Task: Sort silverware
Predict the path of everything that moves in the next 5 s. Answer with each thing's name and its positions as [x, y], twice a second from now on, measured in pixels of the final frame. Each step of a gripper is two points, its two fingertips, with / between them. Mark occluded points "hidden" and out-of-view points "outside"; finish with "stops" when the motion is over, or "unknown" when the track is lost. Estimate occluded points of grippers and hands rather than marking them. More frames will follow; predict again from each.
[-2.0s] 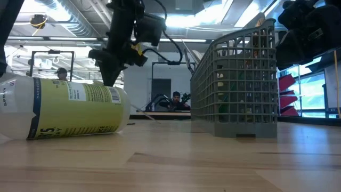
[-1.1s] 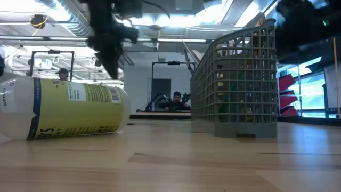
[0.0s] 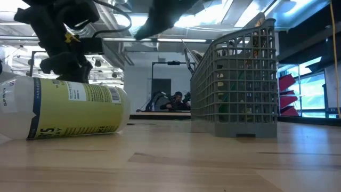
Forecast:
robot's left gripper: [92, 100]/[91, 100] [91, 101]/[90, 102] [82, 107]/[81, 107] [77, 110]/[76, 110] [77, 110]/[75, 110] [77, 110]/[75, 110] [76, 111]/[74, 111] [79, 109]/[78, 110] [82, 107]/[80, 108] [86, 108]/[85, 109] [89, 114]/[88, 115]
robot's right gripper: [135, 35]/[136, 36] [124, 79]/[124, 80] [122, 101]/[123, 102] [128, 104]/[129, 104] [125, 100]/[126, 99] [110, 99]/[112, 99] [124, 115]/[125, 115] [124, 121]/[125, 121] [126, 123]/[126, 122] stops

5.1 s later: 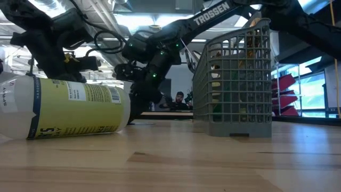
robot's left gripper: [89, 114]/[89, 114] [89, 114]/[88, 115] [89, 114]/[88, 115] [93, 122]/[92, 123] [99, 117]/[96, 117] [90, 124]/[87, 125] [85, 131]/[84, 132] [85, 131]/[84, 132] [87, 128]/[85, 130] [88, 123]/[86, 125] [88, 118]/[86, 121]
robot's right gripper: [127, 124]/[127, 124] [127, 124]/[127, 123] [126, 125]/[126, 123] [126, 125]/[126, 124] [126, 126]/[126, 124] [126, 126]/[126, 125] [126, 125]/[126, 124] [127, 116]/[126, 114] [126, 114]/[125, 112] [122, 110]/[122, 109] [111, 101]/[113, 103]

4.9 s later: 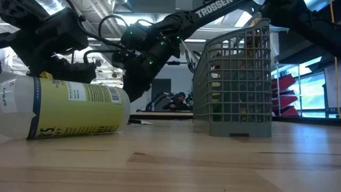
silver table knife: [127, 121] [127, 117] [129, 113] [131, 110] [134, 107] [139, 103] [143, 100] hidden hidden hidden [208, 12]
robot's left gripper: [88, 119]/[85, 121] [92, 115]/[89, 118] [94, 112]/[92, 116] [98, 110]/[96, 113] [98, 110]/[96, 113] [100, 107]/[94, 116] [114, 86]/[110, 97] [117, 38]/[117, 48] [121, 33]/[123, 33] [130, 46]/[132, 36] [143, 53]/[145, 38]
robot's right gripper: [114, 103]/[115, 105] [109, 106]/[113, 109] [102, 107]/[106, 112] [99, 106]/[102, 110] [100, 108]/[101, 108] [100, 107]/[100, 108] [120, 95]/[120, 95] [139, 60]/[139, 61] [161, 24]/[161, 24] outside [210, 7]/[209, 6]

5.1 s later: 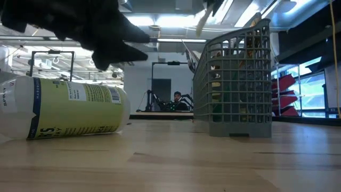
silver table knife: [208, 12] [219, 35] [218, 50] [217, 65] [216, 77] stops
robot's left gripper: [147, 57]/[149, 43] [152, 69]/[153, 54] [152, 69]/[153, 55] [152, 67]/[153, 55] [125, 79]/[131, 77] [91, 105]/[91, 106] [96, 95]/[90, 92] [91, 100]/[78, 97] [101, 92]/[103, 92] [100, 122]/[108, 120] [102, 131]/[108, 131]
robot's right gripper: [212, 13]/[211, 13] [222, 28]/[221, 27] [226, 34]/[220, 33] [225, 27]/[218, 25] [230, 7]/[223, 4] outside outside outside outside outside outside

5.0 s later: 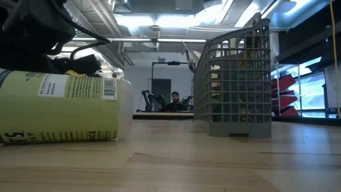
slender metal utensil: hidden [124, 125] [121, 105] [119, 68] [124, 47] [152, 21] [175, 34] [186, 46] [190, 51] [191, 53] [199, 52]
robot's left gripper: [102, 131]/[108, 131] [108, 130]/[108, 130] [118, 105]/[118, 105] [127, 67]/[127, 67] [128, 54]/[128, 54] [147, 16]/[147, 16] [167, 31]/[167, 31] [183, 39]/[183, 39] [182, 40]/[182, 40] [183, 43]/[183, 43] [192, 43]/[192, 43]
robot's right gripper: outside outside outside [283, 24]/[280, 23] [280, 76]/[277, 74] [280, 85]/[277, 82] [280, 84]/[276, 82] [280, 84]/[276, 82] [280, 84]/[277, 82] [282, 92]/[279, 89] [277, 85]/[274, 83]

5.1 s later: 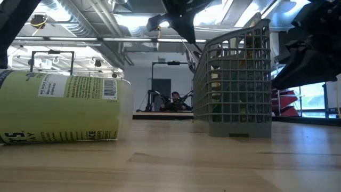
slender metal utensil: [201, 51] [203, 64] stops
robot's left gripper: [192, 42]/[192, 42] [193, 43]/[189, 46] [185, 45]/[181, 47] [137, 22]/[137, 21] [99, 73]/[100, 70] [52, 106]/[54, 103] [35, 110]/[36, 110] [22, 121]/[23, 121] [32, 111]/[33, 111] [24, 112]/[25, 112] [16, 118]/[17, 119]

